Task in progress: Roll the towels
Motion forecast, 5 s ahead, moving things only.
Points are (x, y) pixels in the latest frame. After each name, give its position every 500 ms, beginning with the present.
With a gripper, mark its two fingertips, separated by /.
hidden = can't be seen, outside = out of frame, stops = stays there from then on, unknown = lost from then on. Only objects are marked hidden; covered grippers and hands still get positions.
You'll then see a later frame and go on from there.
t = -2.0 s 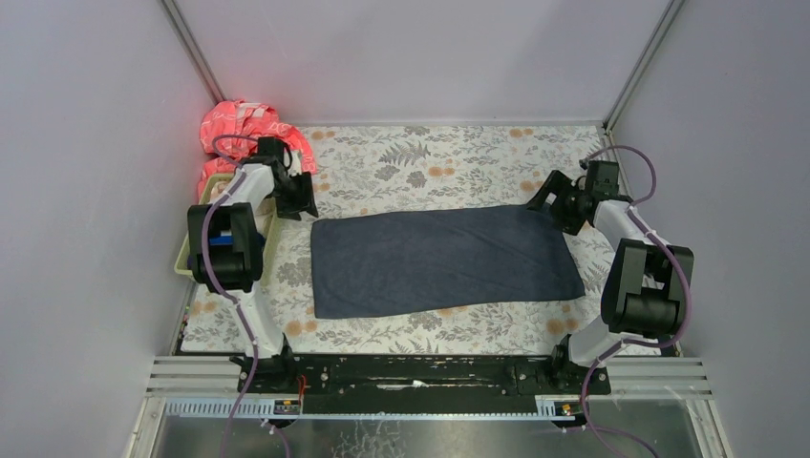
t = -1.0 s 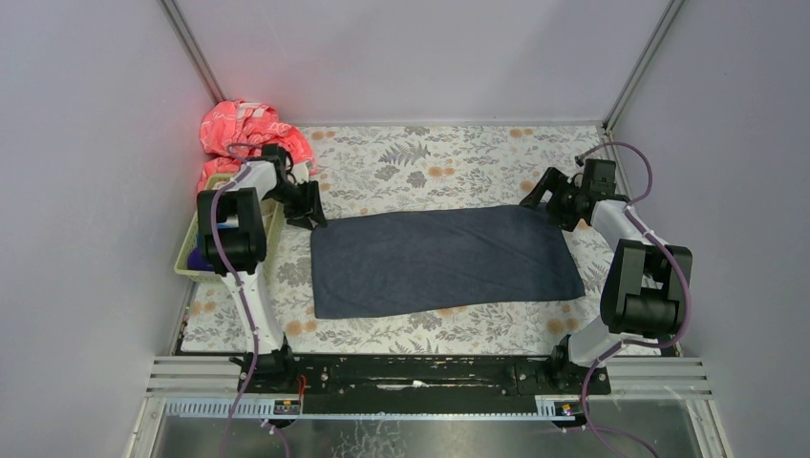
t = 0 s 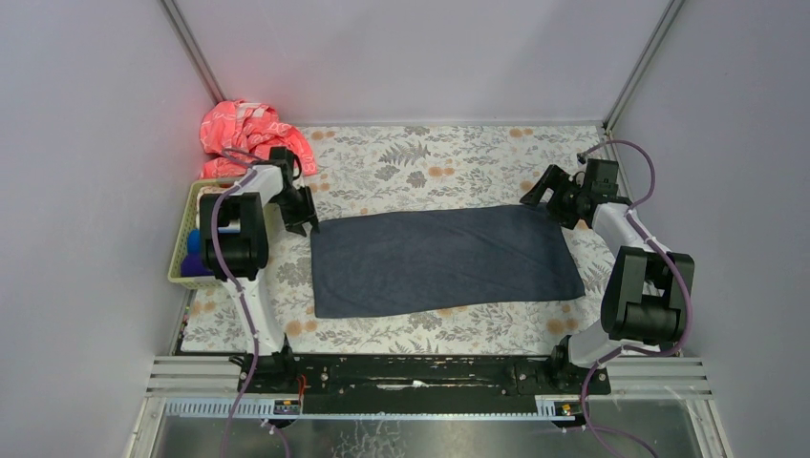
robot's left gripper: (304, 234)/(315, 230) (306, 232)/(317, 230) (305, 231)/(317, 229) (305, 231)/(317, 229) (305, 231)/(317, 229) (307, 229)/(321, 226) (314, 220)/(326, 216) (311, 212)/(324, 208) (315, 218)/(328, 216) (315, 218)/(326, 217) (323, 216)/(324, 216)
robot's right gripper: (521, 200)/(545, 215) (523, 197)/(548, 211) (534, 197)/(557, 199) (539, 204)/(553, 203) (542, 206)/(550, 205) (556, 202)/(556, 202) stops

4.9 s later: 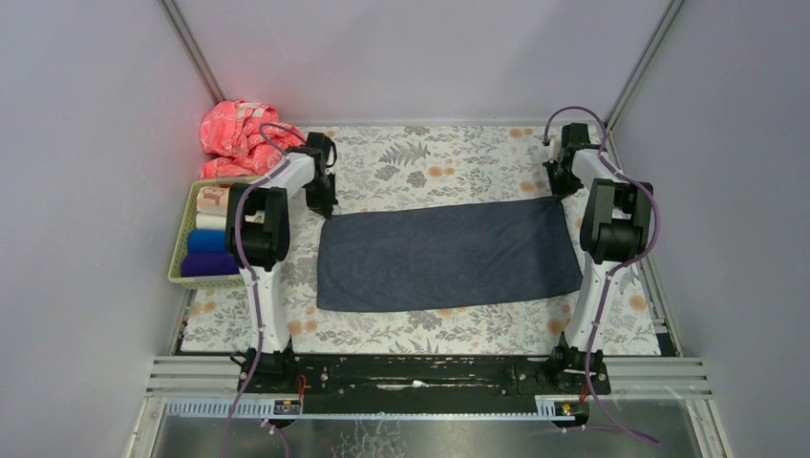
dark blue-grey towel: (448, 256) (444, 241) (443, 226) (444, 226) (445, 219) (444, 226) (445, 232) (447, 239) stops
robot's left gripper: (323, 217)/(325, 216) (314, 193)/(316, 193) (311, 185)/(312, 185) (308, 198)/(309, 197) (309, 174)/(310, 174) (308, 194)/(310, 194) (310, 222)/(311, 222) (313, 245)/(315, 244) (308, 245)/(320, 241) (327, 230)/(342, 225) (341, 247)/(355, 241)
robot's right gripper: (559, 199)/(559, 199) (558, 180)/(558, 180) (555, 170)/(555, 170) (575, 180)/(575, 180) (578, 160)/(578, 160) (579, 188)/(579, 188) (587, 213)/(587, 213) (585, 232)/(585, 232) (580, 227)/(605, 235) (548, 208)/(571, 220) (537, 221)/(559, 234)

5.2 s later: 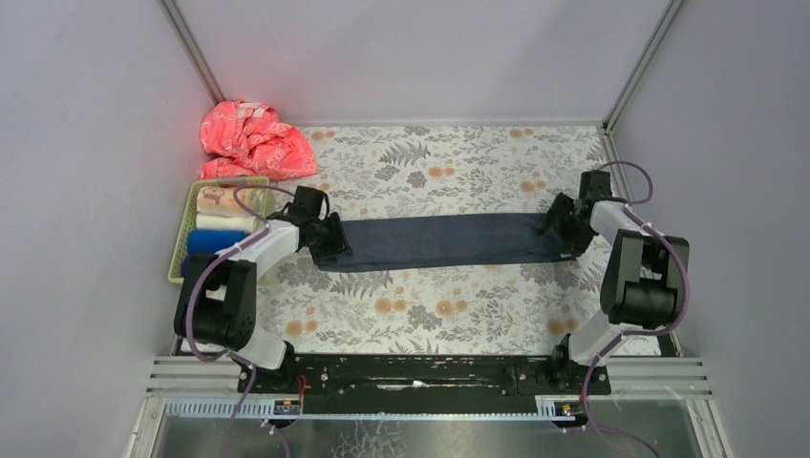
dark blue-grey towel: (447, 240) (447, 240) (447, 240) (447, 244) (447, 247) (447, 243) (447, 242) (447, 242) (449, 242) (473, 241) (483, 241)
robot's left gripper: (338, 258)/(352, 252) (330, 255)/(344, 249) (336, 260)/(350, 254) (317, 263)/(332, 255) (328, 235)/(341, 228) (322, 230)/(335, 223) (313, 208)/(330, 203) (299, 225)/(318, 221) (298, 226)/(318, 222) (297, 228)/(319, 223) (301, 230)/(336, 221)
robot's right gripper: (539, 233)/(563, 247) (544, 238)/(568, 252) (552, 236)/(571, 254) (557, 236)/(576, 255) (547, 208)/(561, 224) (554, 202)/(568, 218) (570, 220)/(589, 230) (567, 237)/(582, 241) (569, 239)/(570, 239) (616, 238)/(616, 238) (570, 217)/(570, 217)

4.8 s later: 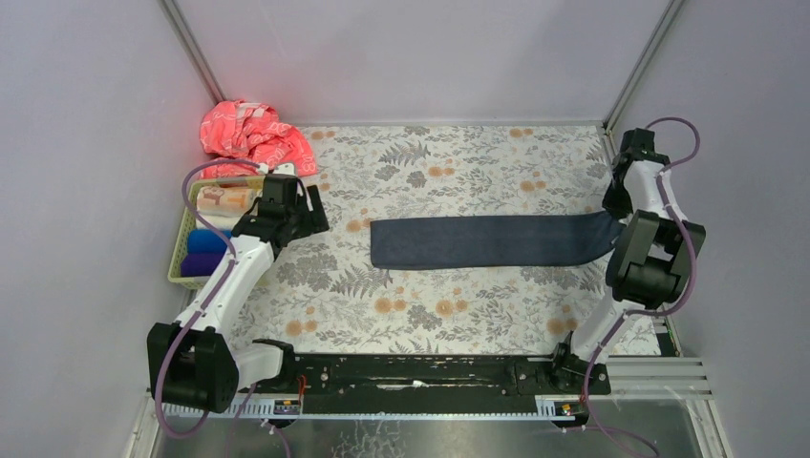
dark blue-grey towel: (496, 240) (468, 242) (459, 242) (449, 242) (440, 243) (434, 243) stops
robot's left gripper: (295, 229)/(325, 221) (310, 232)/(344, 221) (325, 238)/(356, 224) (337, 242)/(366, 227) (339, 244)/(367, 229) (339, 246)/(367, 232) (346, 248)/(374, 235) (397, 241)/(412, 235) (365, 266)/(377, 257) (381, 217)/(395, 207) (377, 228)/(387, 217)
robot's right gripper: (617, 218)/(617, 218) (522, 219)/(522, 219) (449, 223)/(449, 223) (410, 220)/(410, 220) (394, 227)/(394, 227) (383, 230)/(386, 231) (387, 231)/(401, 233) (468, 238)/(480, 245) (481, 250)/(489, 259) (480, 202)/(487, 211) (479, 209)/(484, 220)

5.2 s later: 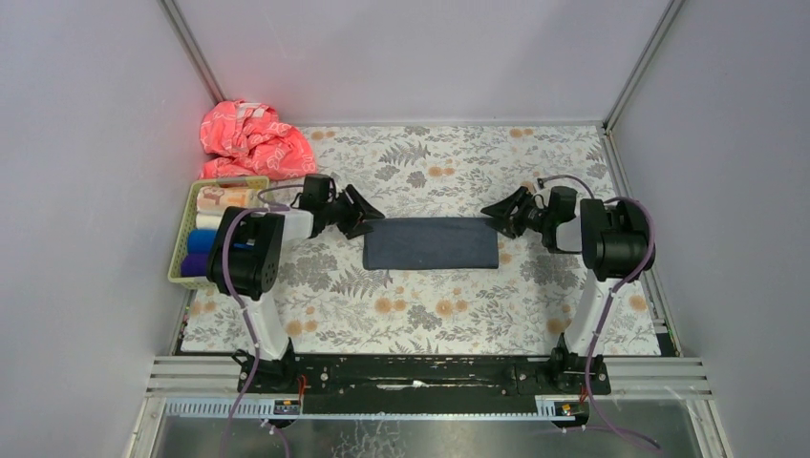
dark blue-grey towel: (430, 243) (430, 243) (428, 244) (427, 246) (425, 249) (413, 252) (401, 255) (402, 247) (407, 229) stops
robot's left gripper: (371, 225)/(381, 213) (394, 227)/(412, 218) (385, 232)/(405, 226) (376, 213)/(401, 213) (363, 233)/(389, 229) (348, 243)/(375, 236) (370, 236)/(394, 230) (402, 212)/(424, 211) (376, 202)/(402, 200) (343, 254)/(368, 241) (349, 281)/(373, 263)
robot's right gripper: (483, 210)/(488, 221) (477, 222)/(489, 228) (463, 270)/(477, 271) (421, 291)/(438, 288) (463, 271)/(477, 268) (425, 305)/(438, 300) (413, 296)/(431, 289) (413, 299)/(429, 287) (403, 284)/(414, 268) (411, 289)/(420, 272) (411, 288)/(413, 283)

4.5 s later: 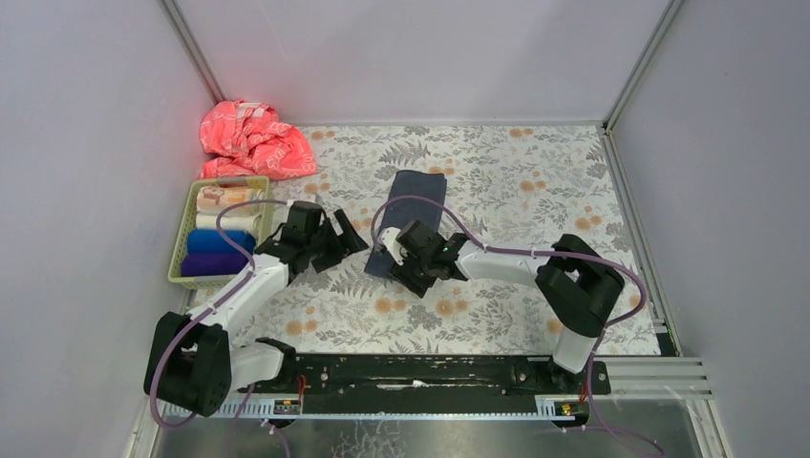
dark blue-grey towel: (408, 228) (407, 233) (406, 240) (405, 248) (404, 252) (405, 253) stops
robot's left gripper: (343, 259)/(368, 245) (350, 283)/(373, 264) (355, 285)/(369, 271) (350, 284)/(359, 275) (348, 285)/(355, 278) (350, 274)/(357, 269) (341, 276)/(357, 262) (347, 298)/(359, 287) (357, 292)/(368, 280) (358, 288)/(369, 275) (361, 283)/(371, 270)
robot's right gripper: (411, 289)/(421, 273) (411, 287)/(413, 284) (397, 296)/(397, 296) (390, 306)/(390, 306) (392, 308)/(392, 308) (395, 307)/(395, 307) (395, 308)/(395, 308) (395, 308)/(395, 308) (395, 307)/(395, 307) (397, 289)/(404, 288) (378, 306)/(386, 298)

